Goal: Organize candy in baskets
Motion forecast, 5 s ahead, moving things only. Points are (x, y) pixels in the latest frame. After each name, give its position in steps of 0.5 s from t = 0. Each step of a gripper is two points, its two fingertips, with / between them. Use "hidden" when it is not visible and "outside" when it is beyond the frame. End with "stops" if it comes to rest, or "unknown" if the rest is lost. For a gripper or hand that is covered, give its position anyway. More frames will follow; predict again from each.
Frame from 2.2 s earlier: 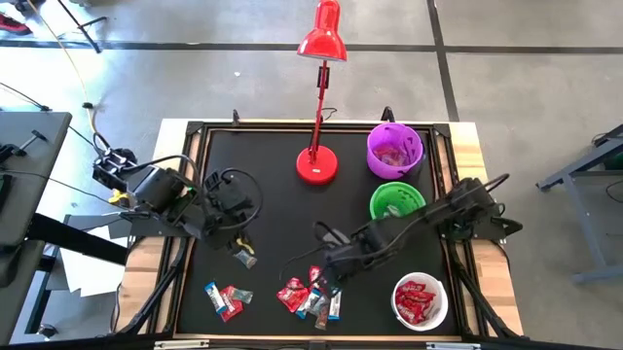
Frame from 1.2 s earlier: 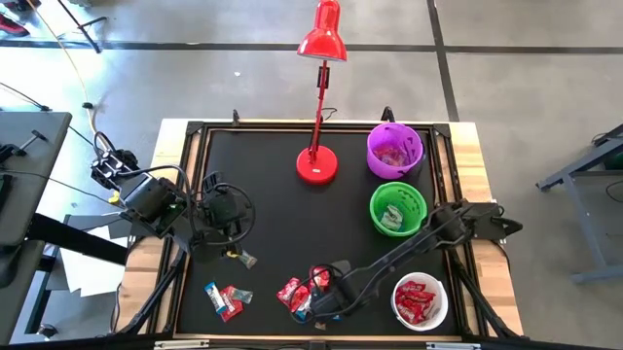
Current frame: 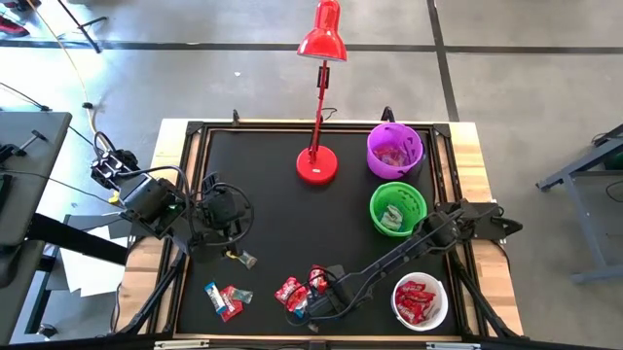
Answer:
blue and white candy bar: hidden hidden hidden hidden hidden (409, 211) hidden hidden hidden (393, 212) (393, 212)
left gripper: (224, 253)/(240, 249) (223, 251)/(240, 248) (223, 251)/(239, 247) (223, 251)/(239, 247) (223, 251)/(239, 247) (224, 245)/(242, 241) (230, 234)/(246, 227) (230, 236)/(246, 229) (225, 254)/(242, 248) (223, 275)/(242, 268) (228, 274)/(247, 264)
right gripper: (325, 300)/(331, 304) (320, 288)/(325, 292) (316, 268)/(320, 272) (326, 241)/(329, 245) (350, 216)/(352, 221) (392, 206)/(394, 211) (397, 203)/(401, 215) (368, 214)/(370, 230) (346, 229)/(346, 248) (347, 246)/(356, 262) (346, 249)/(355, 265)

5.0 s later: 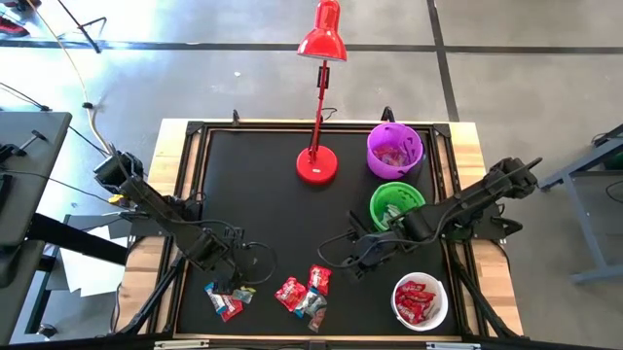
left gripper: (228, 274)/(247, 264) (231, 272)/(248, 261) (234, 269)/(249, 258) (237, 266)/(249, 255) (240, 263)/(246, 257) (252, 253)/(255, 249) (269, 238)/(272, 234) (286, 224)/(288, 220) (291, 213)/(293, 209) stops
right gripper: (346, 249)/(355, 265) (345, 248)/(355, 264) (345, 247)/(355, 263) (345, 246)/(354, 262) (345, 246)/(354, 262) (338, 237)/(346, 254) (327, 223)/(332, 240) (316, 209)/(317, 226) (309, 200)/(309, 218) (303, 201)/(303, 216) (300, 206)/(300, 211)

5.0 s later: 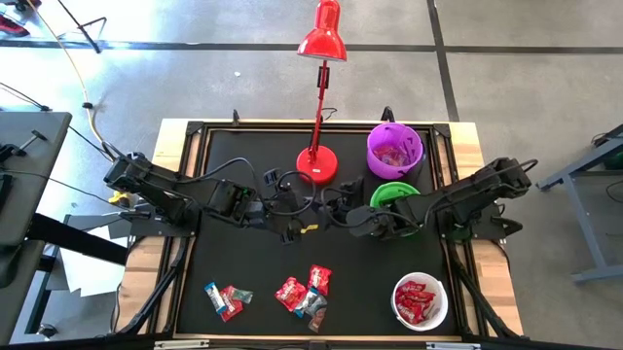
gray wrapped candy: hidden hidden hidden (324, 184) (370, 165) hidden hidden hidden hidden hidden hidden
left gripper: (294, 209)/(296, 205) (293, 211)/(296, 203) (280, 206)/(282, 193) (261, 198)/(262, 181) (242, 174)/(240, 157) (240, 158)/(236, 142) (235, 183)/(236, 169) (227, 228)/(235, 217) (218, 272)/(235, 265) (224, 290)/(242, 282) (231, 299)/(248, 289)
right gripper: (300, 206)/(300, 211) (300, 206)/(300, 210) (309, 196)/(309, 200) (327, 183)/(327, 187) (372, 163)/(372, 167) (389, 150)/(391, 157) (379, 163)/(382, 174) (362, 191)/(366, 204) (344, 218)/(349, 234) (343, 231)/(350, 247) (346, 236)/(353, 252)

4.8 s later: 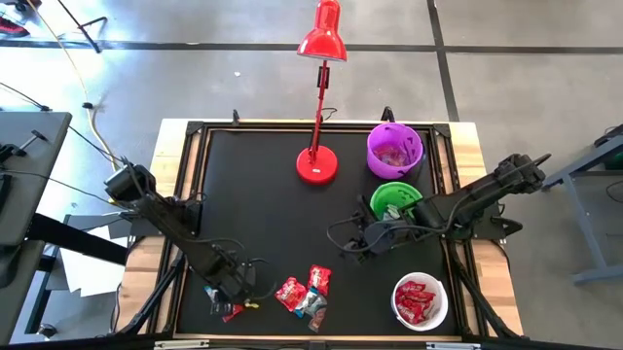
gray-green wrapped candy: hidden hidden hidden hidden hidden hidden (278, 193) (295, 187) (314, 187) (320, 188) (321, 189)
left gripper: (230, 297)/(247, 288) (232, 300)/(248, 290) (234, 299)/(245, 291) (237, 297)/(242, 292) (246, 281)/(249, 277) (262, 239)/(264, 236) (280, 193)/(279, 189) (297, 186)/(296, 182) (315, 187)/(314, 183) (320, 190)/(319, 185) (321, 193)/(320, 186)
right gripper: (346, 236)/(353, 253) (346, 235)/(353, 252) (346, 235)/(353, 252) (346, 235)/(353, 252) (343, 234)/(350, 251) (335, 218)/(337, 230) (325, 197)/(321, 204) (312, 186)/(309, 196) (311, 184)/(308, 195) (314, 186)/(312, 195) (316, 189)/(315, 193)

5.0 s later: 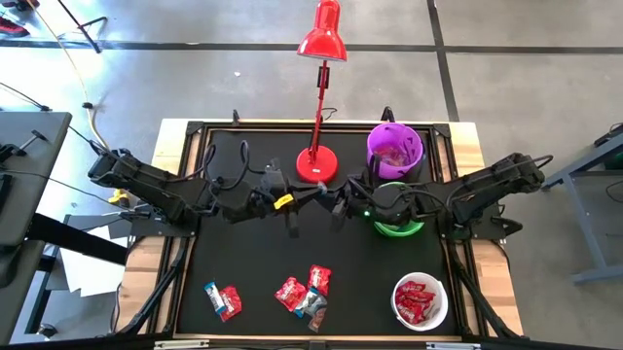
left gripper: (321, 193)/(320, 186) (320, 195)/(317, 184) (312, 185)/(308, 173) (301, 185)/(298, 172) (276, 222)/(283, 207) (252, 260)/(268, 242) (227, 297)/(250, 277) (206, 311)/(231, 296) (204, 307)/(227, 293) stops
right gripper: (316, 189)/(315, 193) (323, 186)/(322, 190) (361, 163)/(361, 168) (389, 148)/(391, 154) (382, 161)/(384, 171) (375, 175)/(376, 188) (370, 191)/(372, 207) (372, 207)/(375, 224) (375, 215)/(379, 231) (376, 216)/(380, 232) (373, 214)/(374, 232)

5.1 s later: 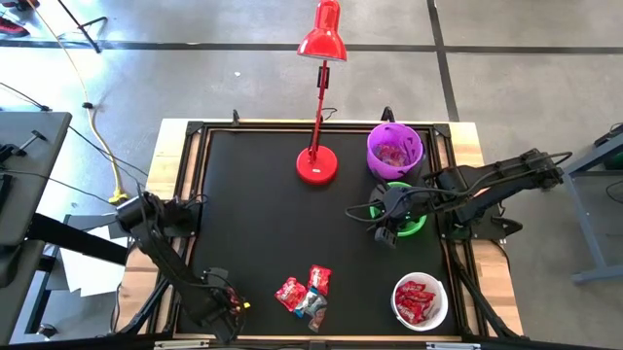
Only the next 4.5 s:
blue and white candy bar: hidden hidden hidden hidden hidden (253, 273) (276, 269) (306, 263) (335, 257) (355, 273)
left gripper: (206, 305)/(227, 293) (209, 304)/(224, 294) (214, 301)/(222, 295) (219, 299)/(224, 295) (229, 294)/(233, 290) (246, 280)/(250, 276) (268, 264)/(271, 259) (290, 248)/(293, 241) (312, 232)/(315, 224) (296, 258)/(305, 246)
right gripper: (372, 214)/(373, 231) (370, 213)/(370, 231) (368, 212)/(365, 229) (364, 211)/(361, 228) (361, 209)/(358, 226) (358, 204)/(355, 220) (348, 205)/(345, 219) (336, 206)/(332, 219) (324, 208)/(320, 220) (340, 226)/(343, 240)

